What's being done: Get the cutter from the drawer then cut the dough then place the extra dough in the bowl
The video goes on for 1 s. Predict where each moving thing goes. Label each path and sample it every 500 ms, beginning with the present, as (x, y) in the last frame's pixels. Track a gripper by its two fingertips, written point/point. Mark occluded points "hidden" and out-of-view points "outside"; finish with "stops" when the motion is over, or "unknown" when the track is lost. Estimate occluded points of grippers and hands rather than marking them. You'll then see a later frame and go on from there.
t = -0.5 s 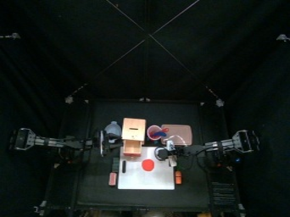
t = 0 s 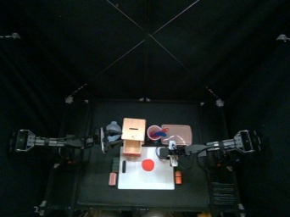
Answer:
left gripper: (122, 141)/(121, 133) (124, 135)/(121, 127) (125, 126)/(127, 121)
right gripper: (161, 150)/(160, 157) (160, 151)/(160, 159) (151, 159)/(151, 167)

